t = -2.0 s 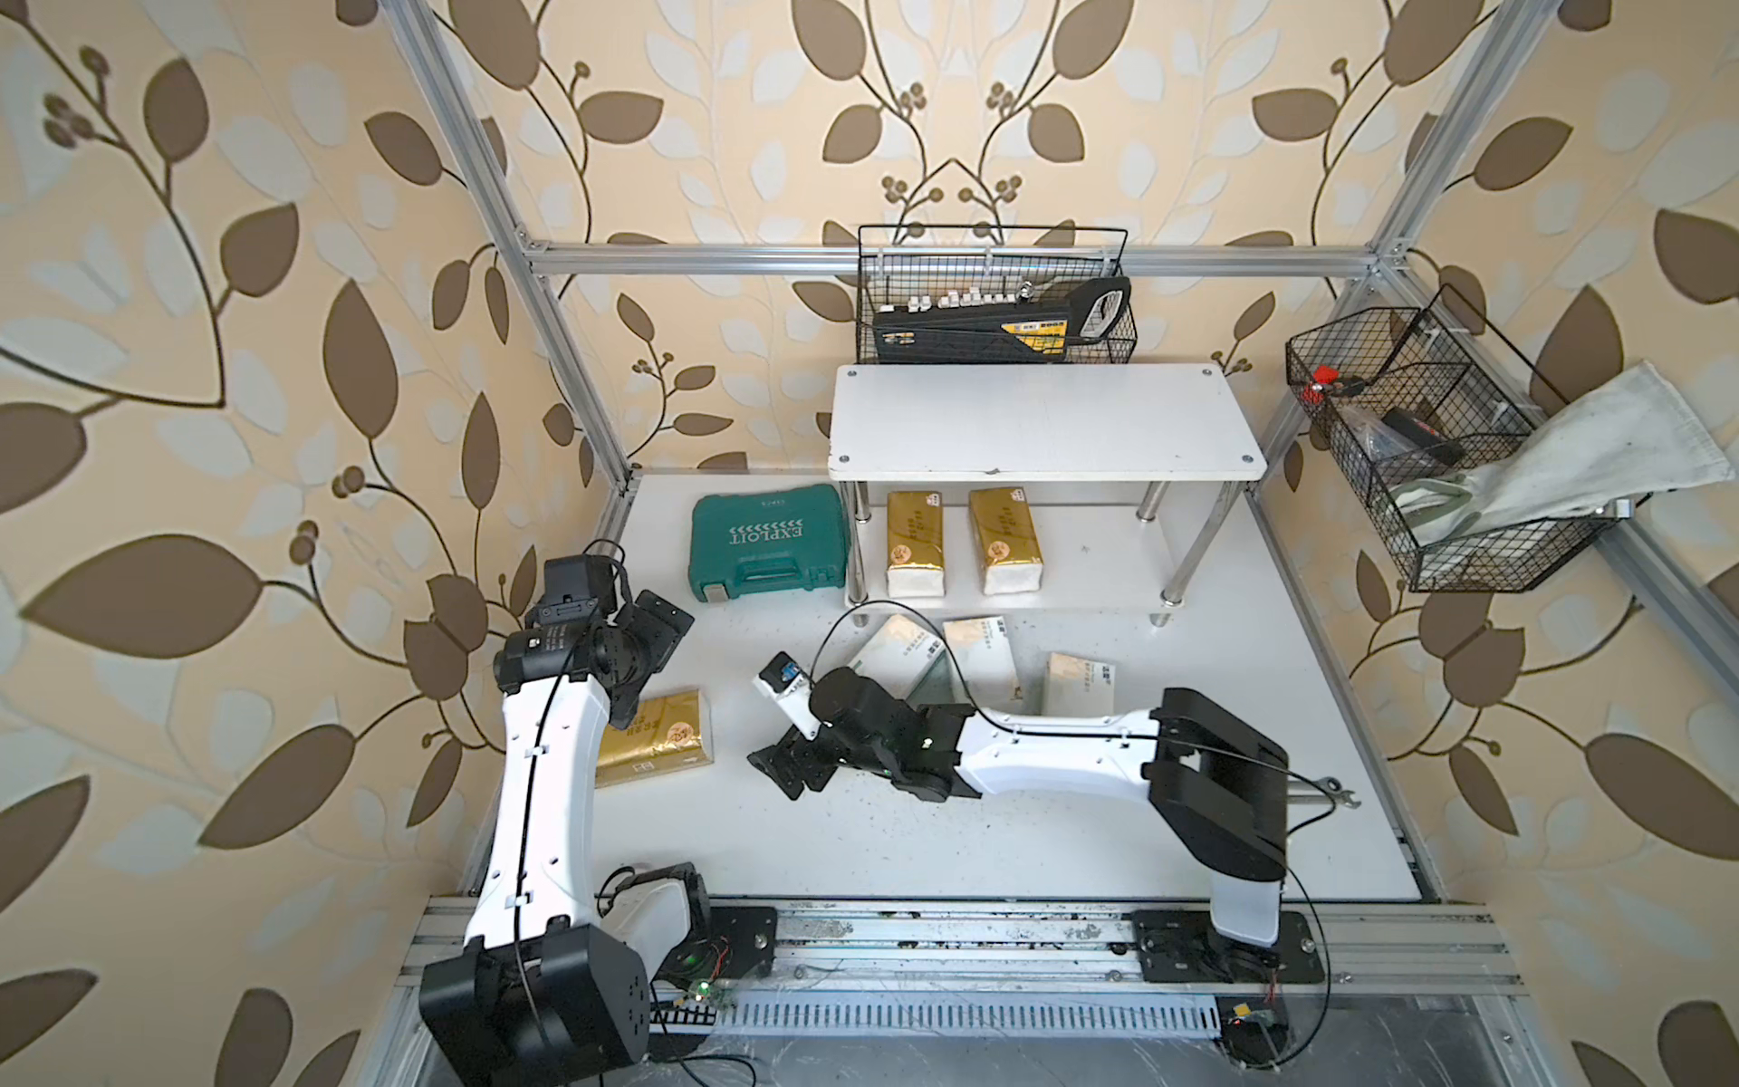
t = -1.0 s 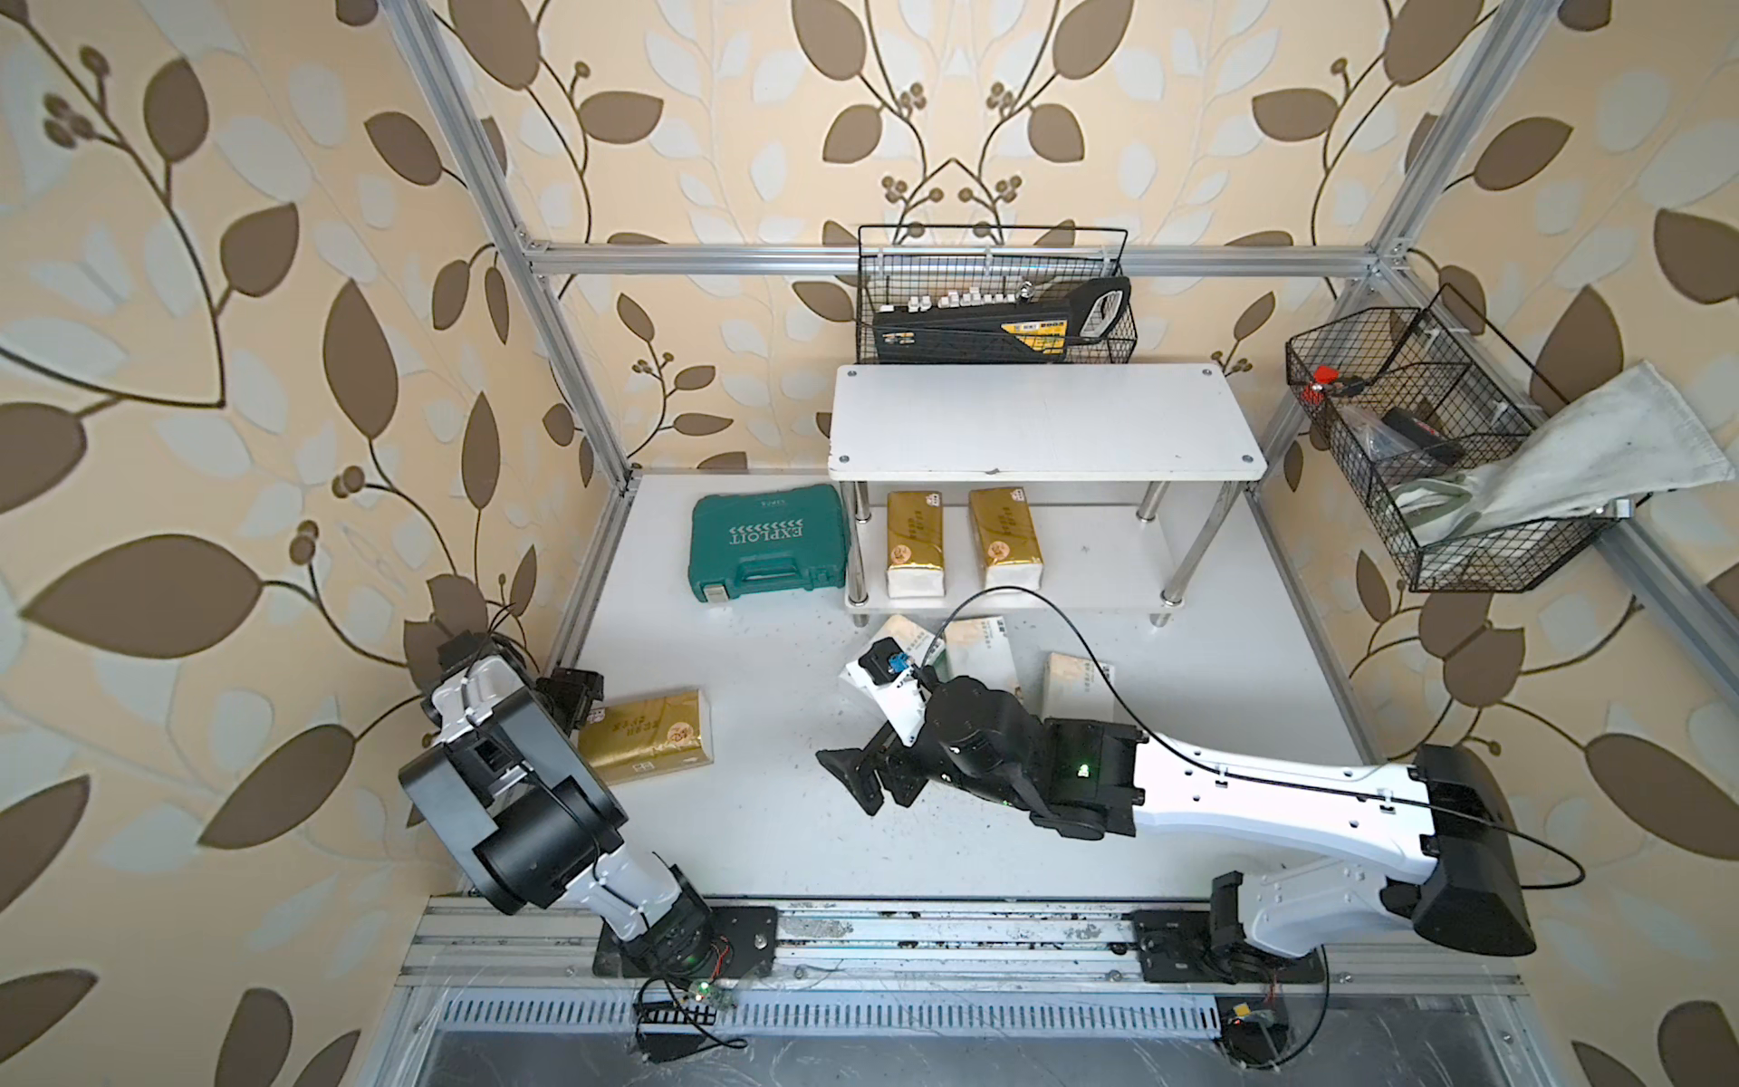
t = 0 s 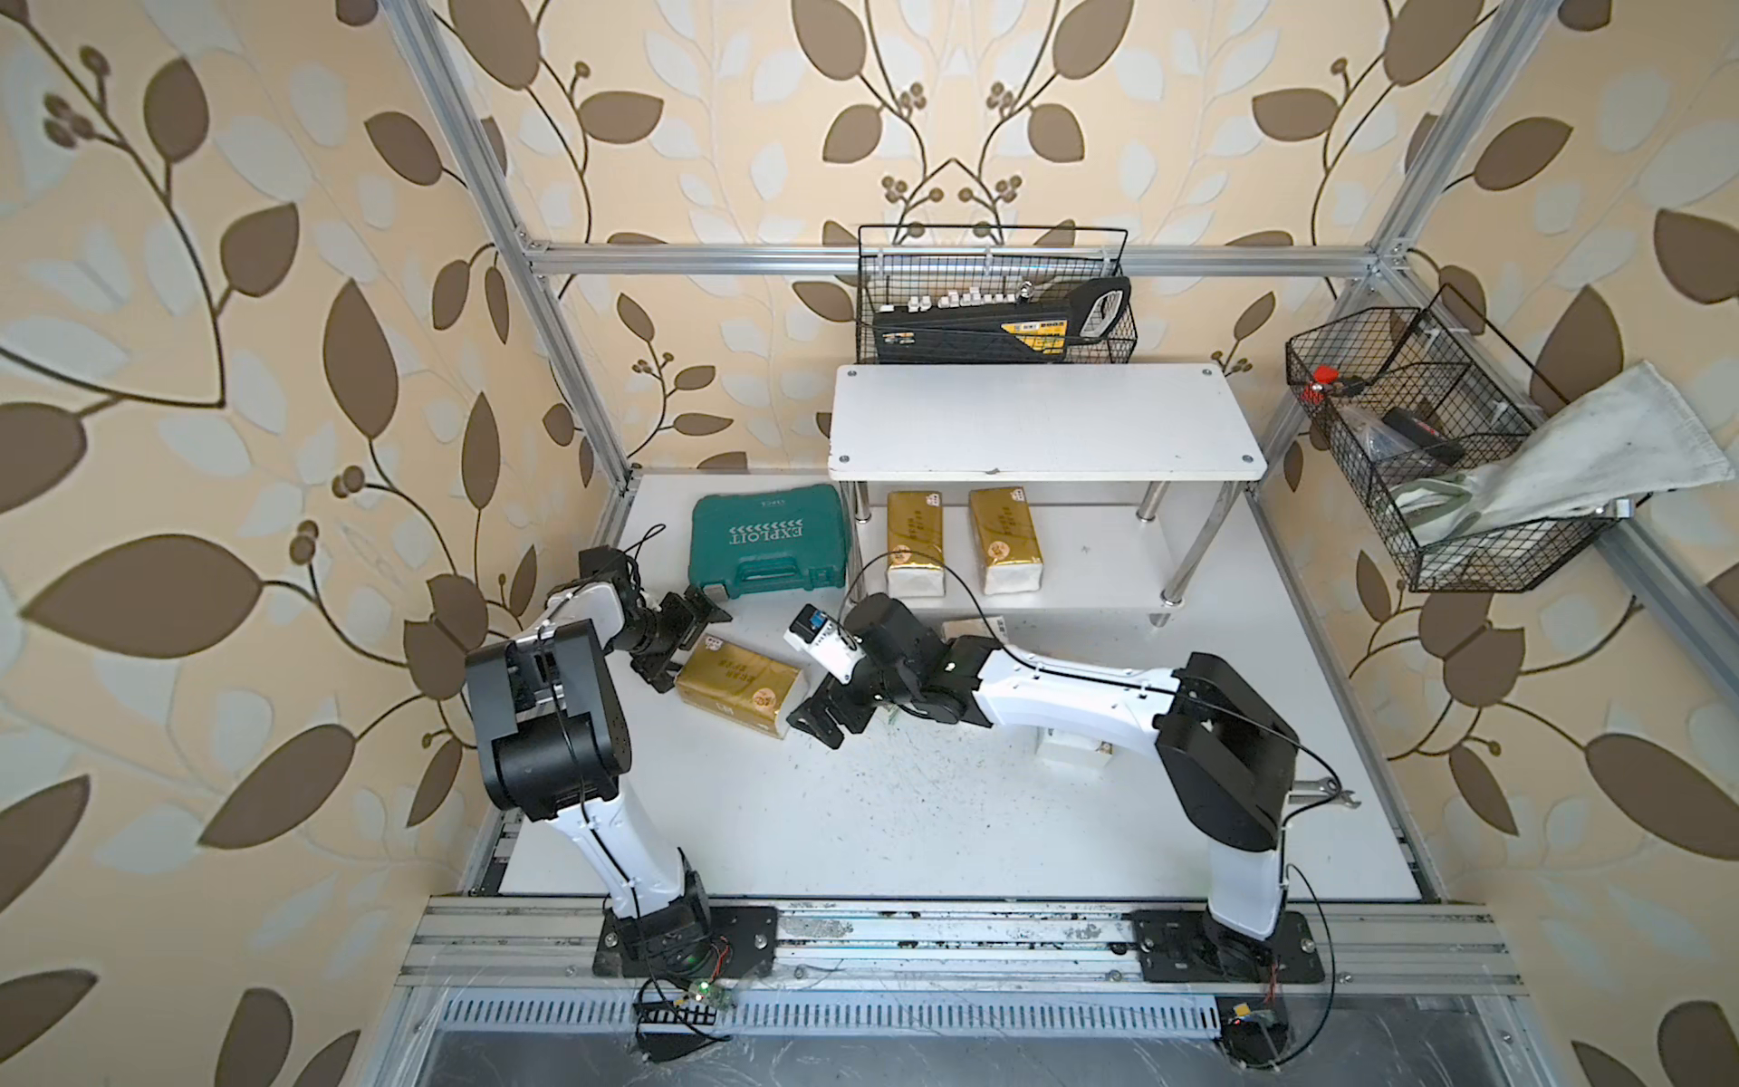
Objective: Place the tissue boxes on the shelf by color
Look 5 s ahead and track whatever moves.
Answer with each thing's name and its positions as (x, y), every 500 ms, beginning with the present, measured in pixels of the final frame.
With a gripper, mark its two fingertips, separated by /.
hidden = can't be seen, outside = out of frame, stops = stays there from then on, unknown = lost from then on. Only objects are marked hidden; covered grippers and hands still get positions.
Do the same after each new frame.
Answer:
gold tissue pack: (736, 685) (733, 687) (737, 697) (751, 714) (783, 718) (931, 644) (1076, 592) (1085, 579) (1094, 566) (1100, 548) (1098, 541)
robot's left gripper: (695, 669)/(730, 617) (699, 660)/(736, 610) (705, 662)/(742, 613) (706, 660)/(743, 610) (682, 600)/(724, 550) (773, 632)/(824, 593) (904, 675)/(974, 666) (932, 652)/(1003, 646) stops
robot's right gripper: (790, 720)/(828, 665) (753, 705)/(791, 654) (753, 736)/(788, 683) (765, 737)/(788, 700) (797, 762)/(822, 722) (917, 707)/(952, 677) (1063, 643)/(1106, 637) (1088, 625)/(1129, 626) (1087, 604)/(1127, 607) (1082, 577)/(1119, 581) (1069, 564)/(1121, 569)

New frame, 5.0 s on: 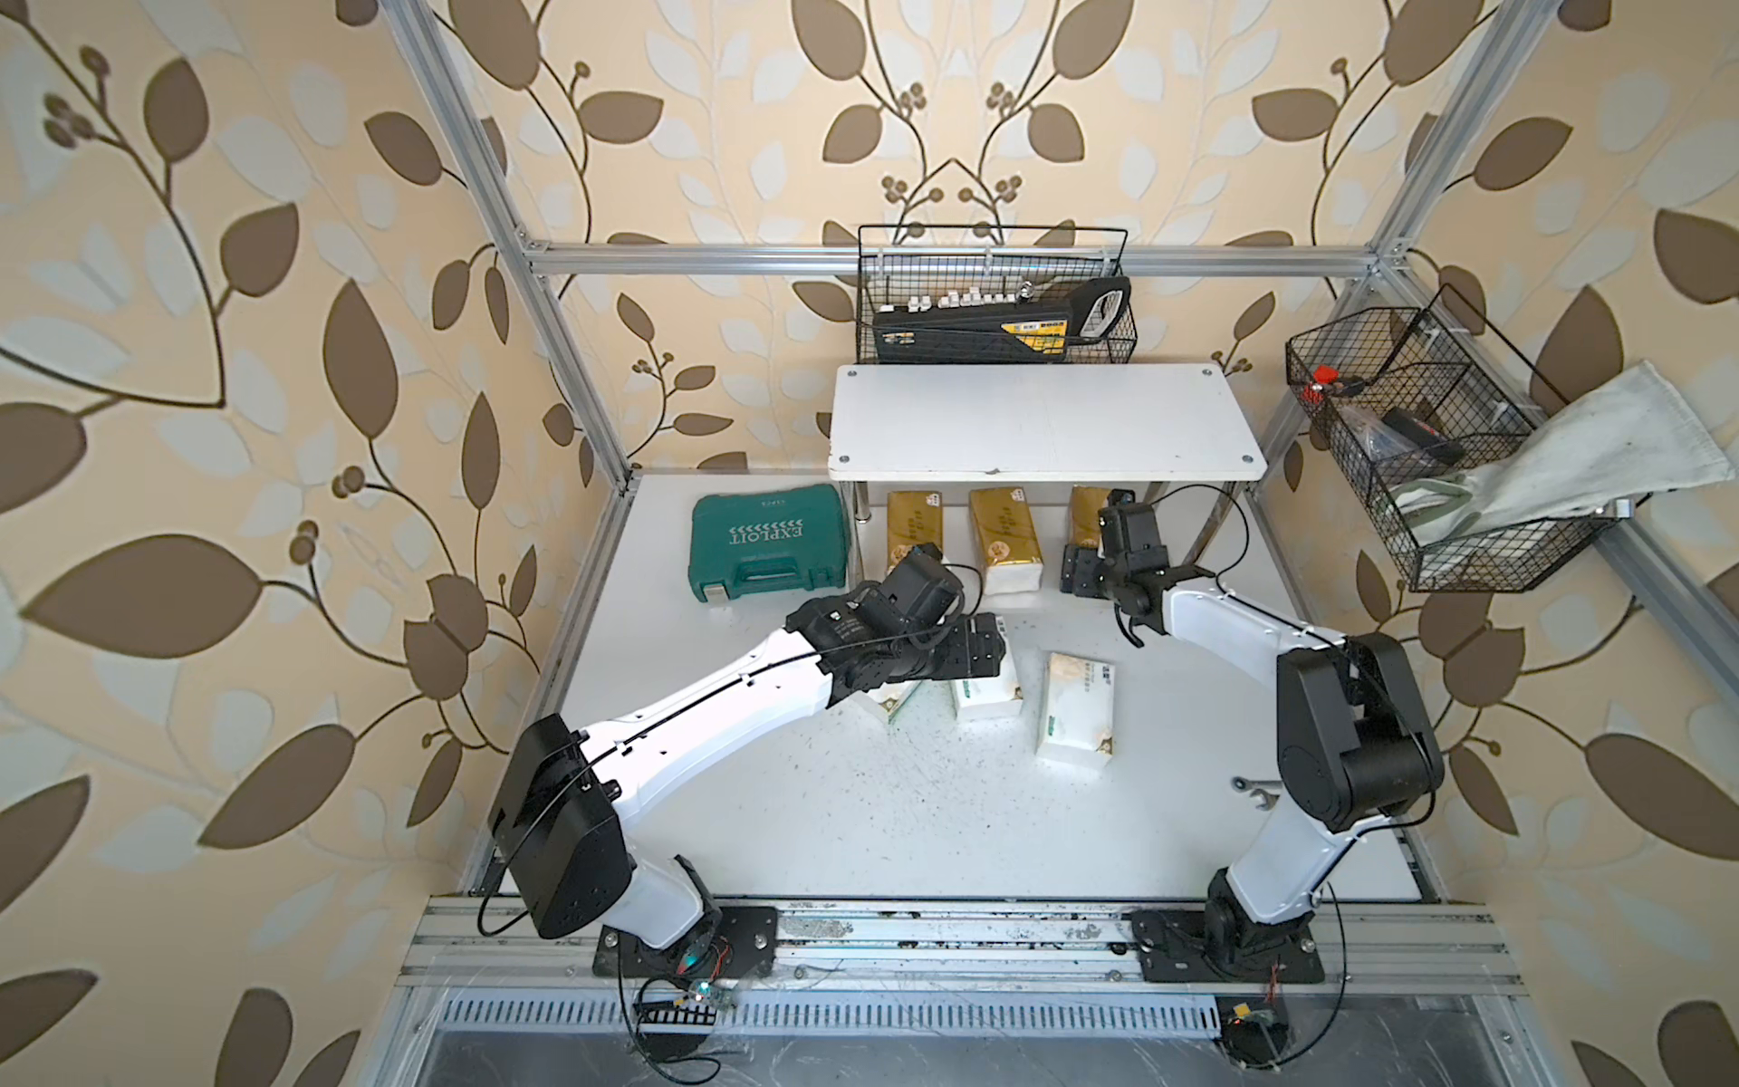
white tissue pack: (1079, 707) (1079, 707) (1079, 707) (1079, 707) (1079, 707) (1079, 707) (1079, 707) (1079, 707) (1079, 707) (1055, 681) (1032, 655)
robot's left gripper: (933, 655)/(1003, 649) (935, 653)/(1005, 647) (935, 655)/(1005, 649) (939, 655)/(1008, 649) (928, 694)/(998, 694) (930, 744)/(1000, 752) (928, 746)/(998, 752) (926, 743)/(996, 748) (925, 743)/(995, 748) (923, 710)/(996, 713) (884, 635)/(963, 633)
robot's right gripper: (1068, 564)/(1123, 570) (1067, 568)/(1130, 575) (1074, 570)/(1138, 578) (1075, 586)/(1141, 597) (1062, 663)/(1132, 673) (1057, 739)/(1128, 750) (1045, 738)/(1115, 748) (1037, 739)/(1107, 748) (1044, 741)/(1102, 747) (1056, 745)/(1112, 748) (1006, 721)/(1063, 707)

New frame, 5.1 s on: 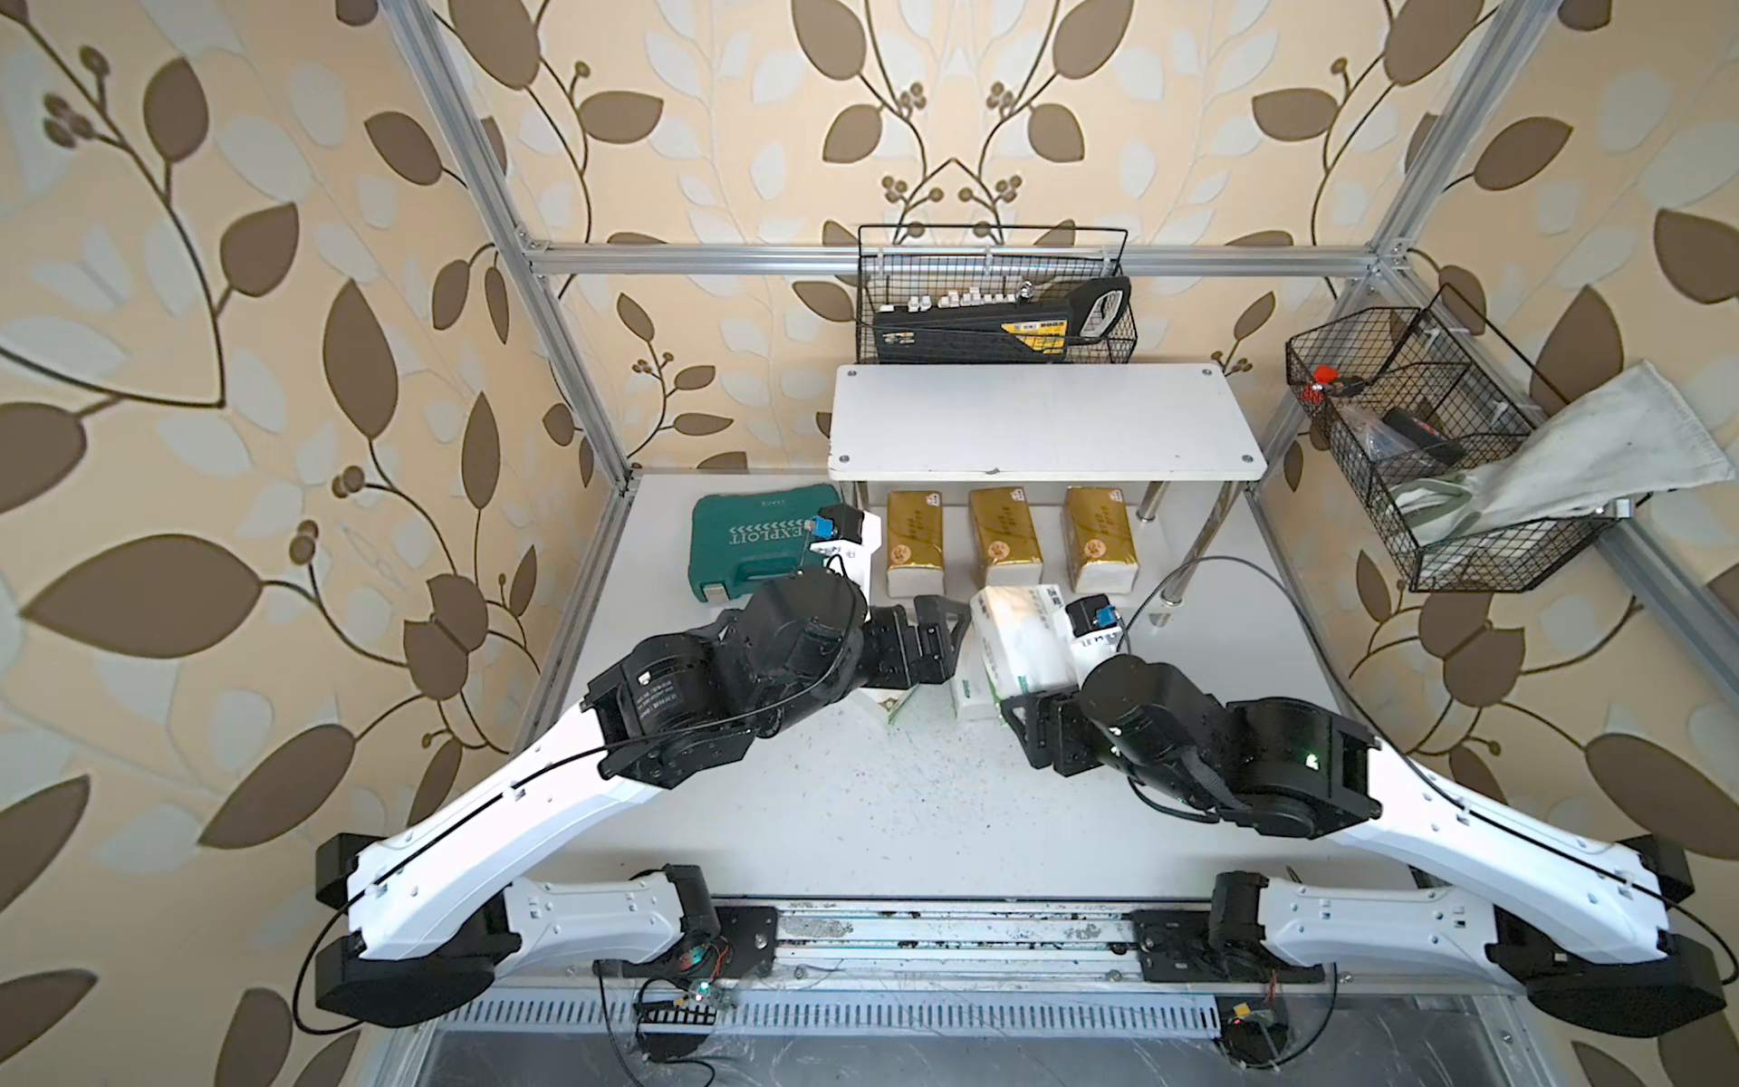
white tissue pack: (1027, 649) (1149, 477) (1204, 417) (1177, 397) (1157, 394) (1157, 402) stops
robot's left gripper: (887, 617)/(968, 615) (953, 559)/(1042, 569) (962, 497)/(1046, 500) (981, 500)/(1062, 503) (979, 500)/(1059, 502) (981, 503)/(1060, 505) (986, 513)/(1063, 514) (978, 532)/(1055, 532) (888, 611)/(962, 610) (818, 673)/(889, 673) (784, 711)/(851, 703)
robot's right gripper: (1005, 707)/(1063, 692) (1098, 529)/(1167, 529) (1166, 466)/(1232, 481) (1141, 440)/(1205, 445) (1134, 437)/(1203, 436) (1128, 437)/(1209, 435) (1136, 447)/(1219, 448) (1128, 478)/(1212, 476) (1048, 635)/(1122, 611) (993, 747)/(1065, 717) (975, 744)/(1047, 725)

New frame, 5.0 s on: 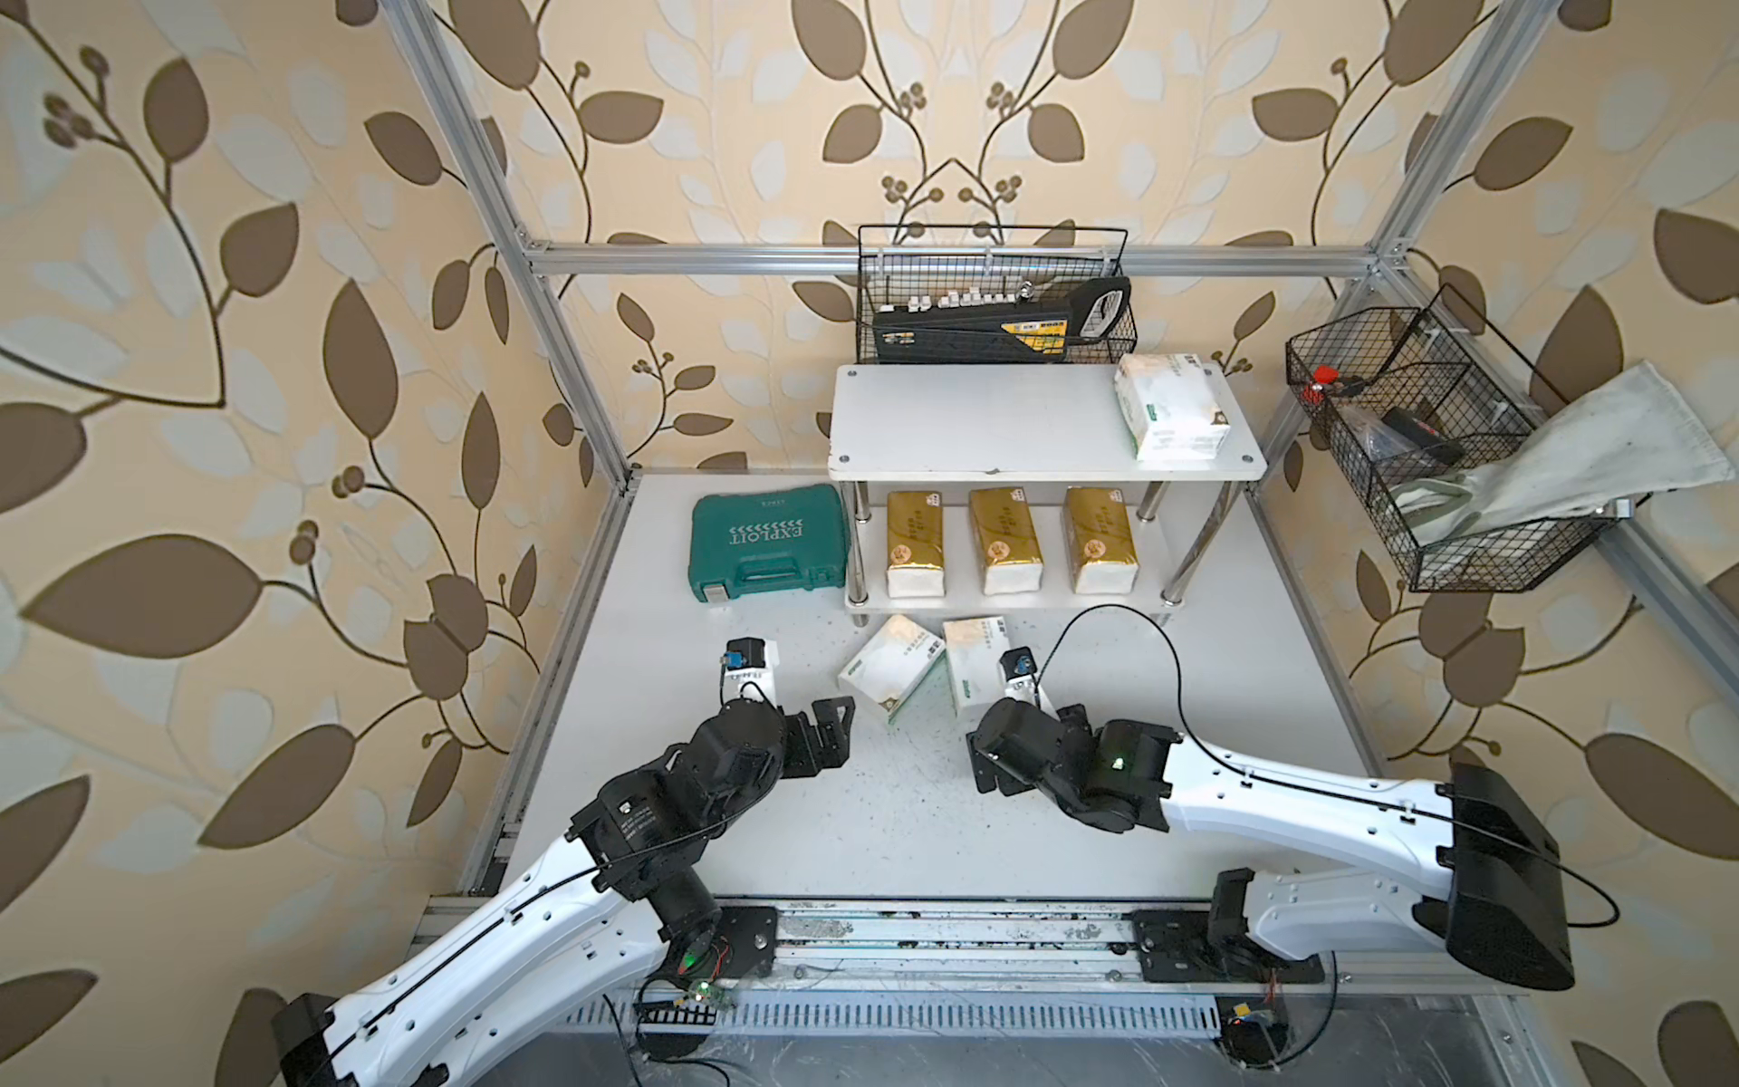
white tissue pack: (981, 669) (981, 669) (980, 667) (979, 664) (983, 679) (991, 683) (998, 665) (1005, 594) (1033, 486) (1076, 399) (1049, 399)
robot's left gripper: (784, 711)/(851, 703) (792, 716)/(858, 708) (798, 713)/(864, 706) (802, 709)/(867, 701) (804, 710)/(868, 701) (819, 661)/(888, 654) (829, 600)/(902, 590) (840, 541)/(921, 535) (863, 498)/(947, 493) (891, 490)/(975, 488) (892, 486)/(976, 484)
robot's right gripper: (975, 744)/(1047, 725) (958, 714)/(1027, 702) (953, 712)/(1018, 702) (951, 709)/(1009, 700) (963, 725)/(1013, 716) (971, 750)/(1022, 735) (979, 731)/(1032, 712) (981, 673)/(1037, 650) (1009, 549)/(1073, 534) (1037, 466)/(1100, 464) (1020, 459)/(1079, 457)

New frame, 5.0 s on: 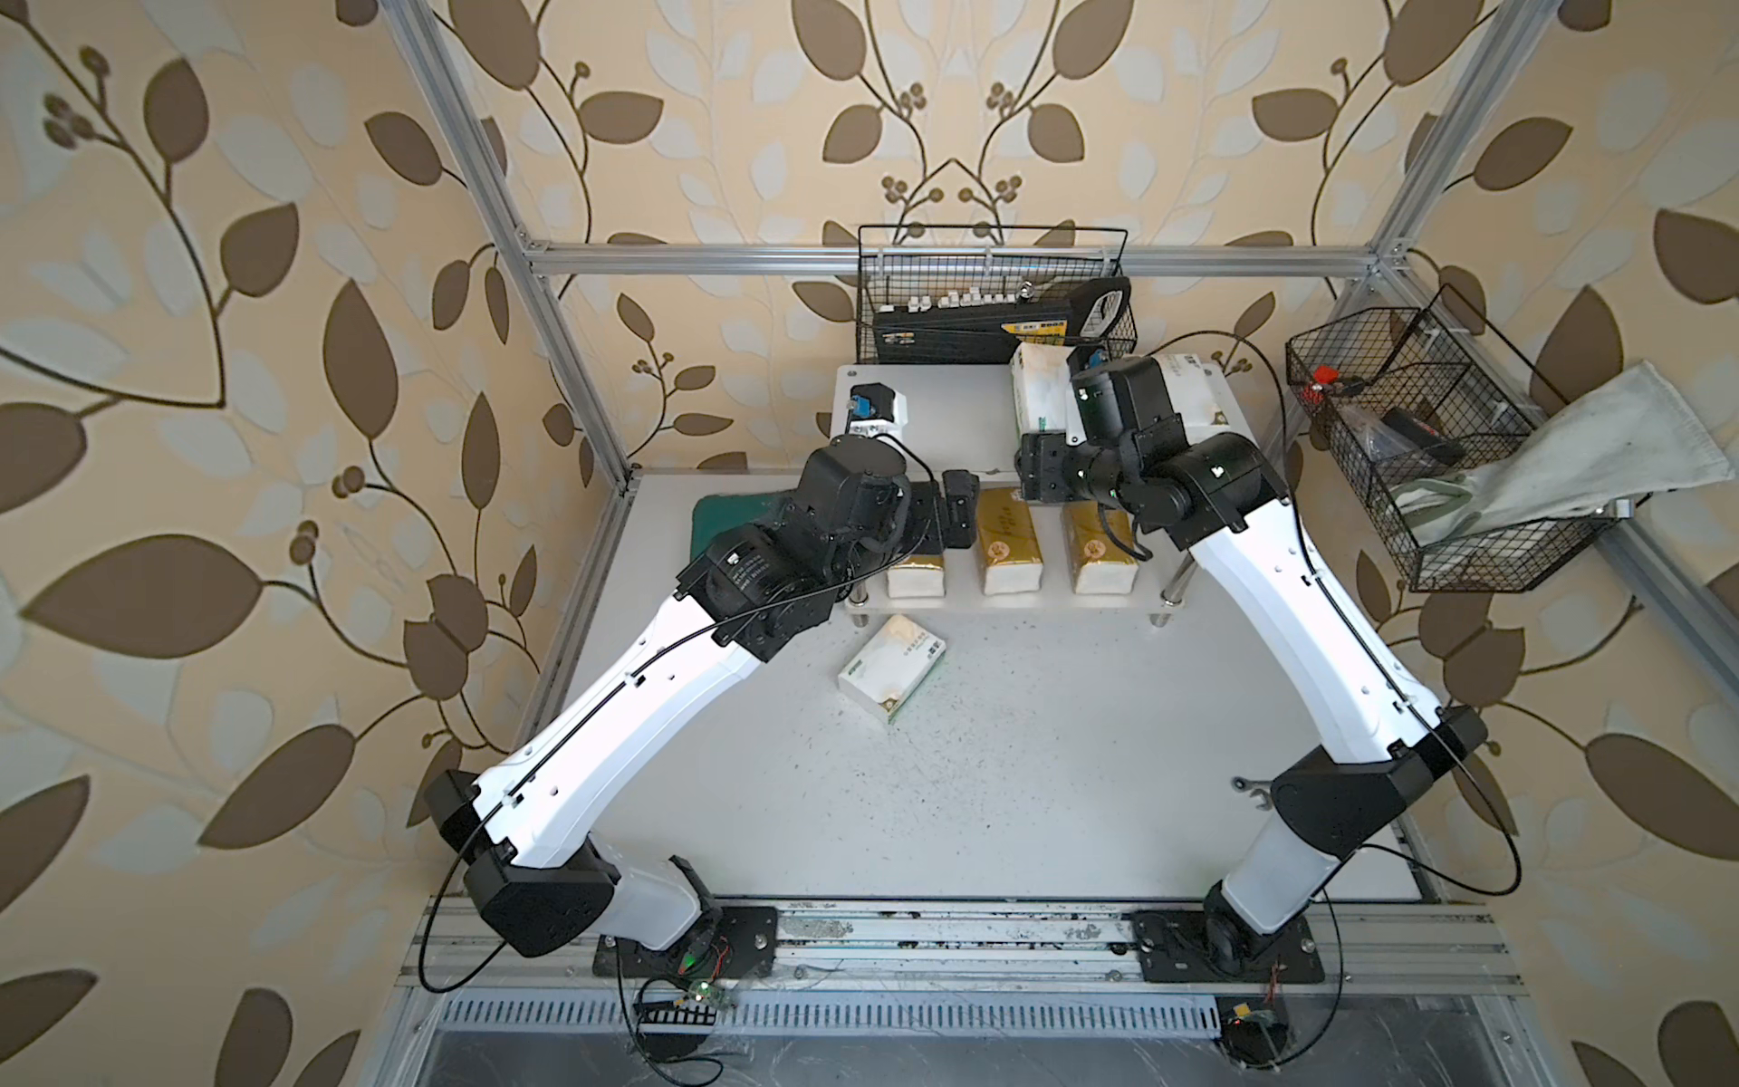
robot's left gripper: (892, 486)/(976, 484) (890, 484)/(974, 482) (890, 485)/(974, 483) (890, 489)/(974, 487) (887, 493)/(970, 491) (853, 523)/(936, 521) (779, 599)/(861, 593) (723, 694)/(799, 672) (706, 720)/(780, 687) stops
robot's right gripper: (1020, 459)/(1079, 457) (1010, 449)/(1084, 446) (1008, 452)/(1085, 450) (1009, 450)/(1086, 449) (1007, 453)/(1083, 452) (1039, 465)/(1119, 464) (966, 618)/(1041, 600) (885, 706)/(960, 703) (855, 670)/(923, 683) stops

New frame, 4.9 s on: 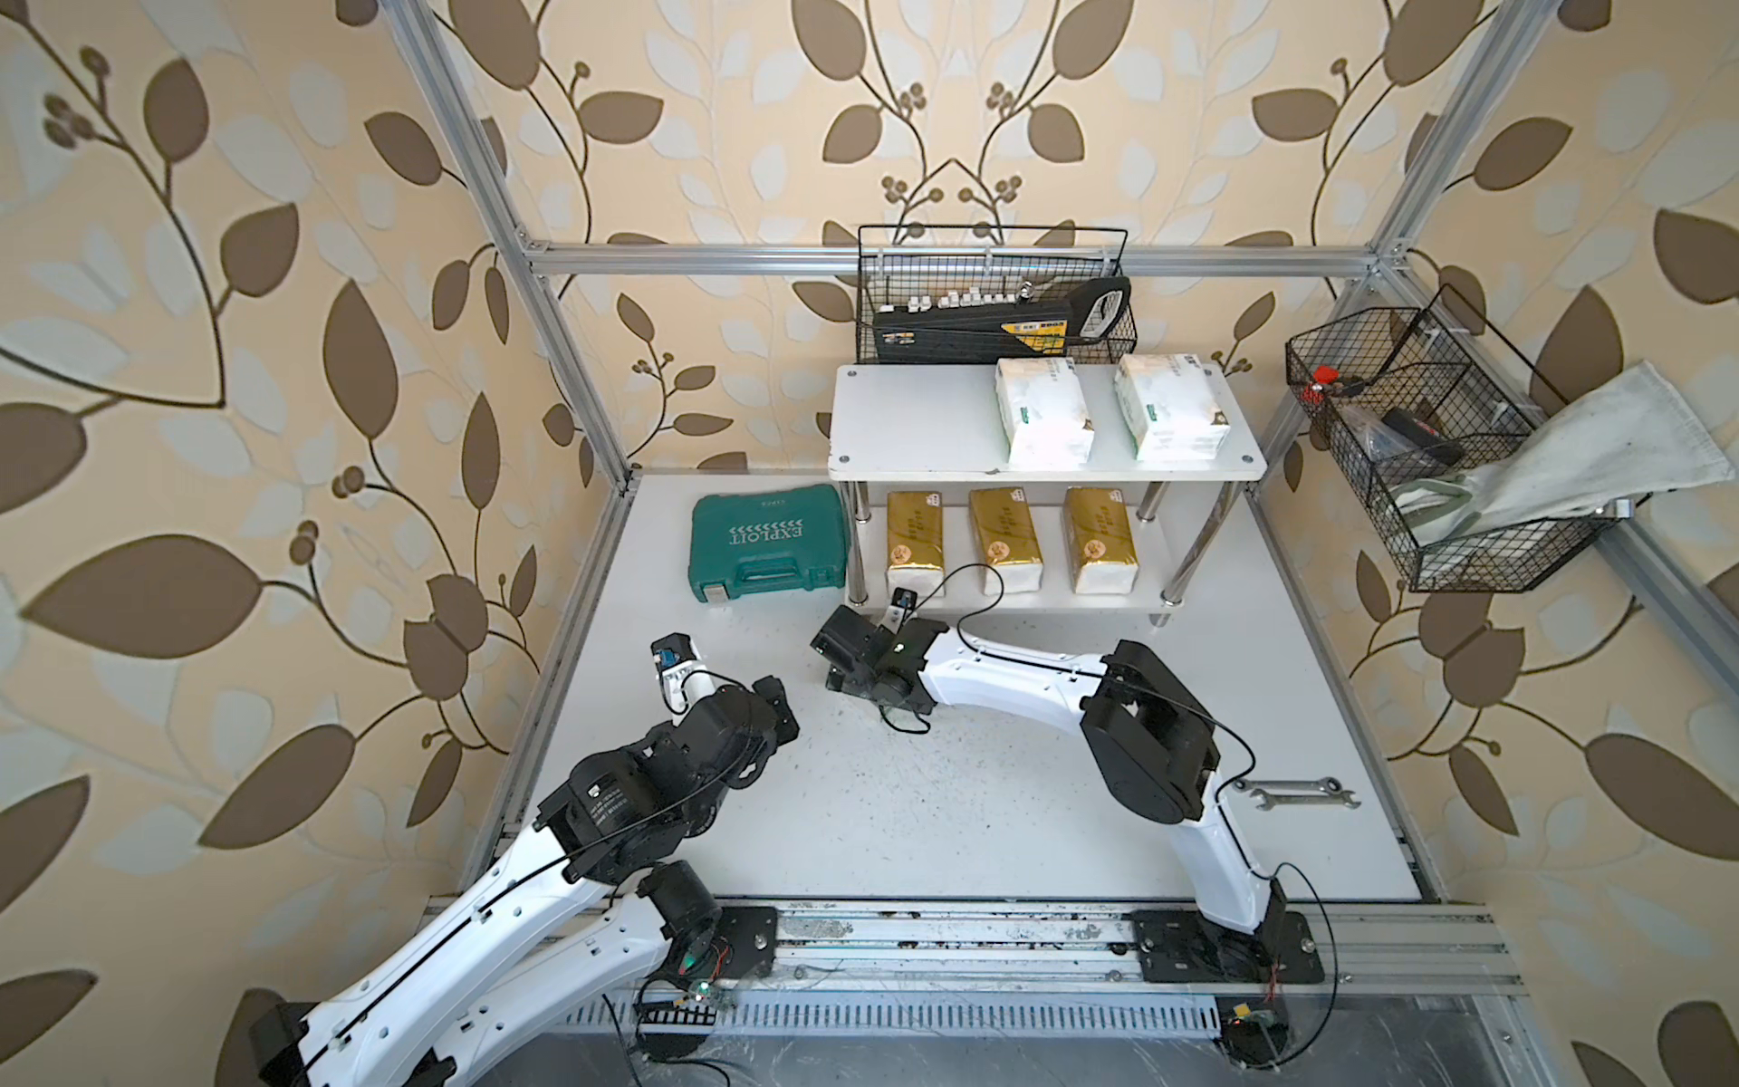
robot's left gripper: (705, 718)/(779, 686) (731, 705)/(804, 676) (753, 686)/(827, 665) (757, 684)/(832, 668) stops
robot's right gripper: (850, 668)/(913, 686) (910, 696)/(979, 708) (874, 695)/(939, 674) (876, 704)/(937, 676) (886, 684)/(949, 660) (886, 690)/(948, 671) (886, 694)/(949, 678) (884, 702)/(947, 684) (875, 700)/(938, 684) stops

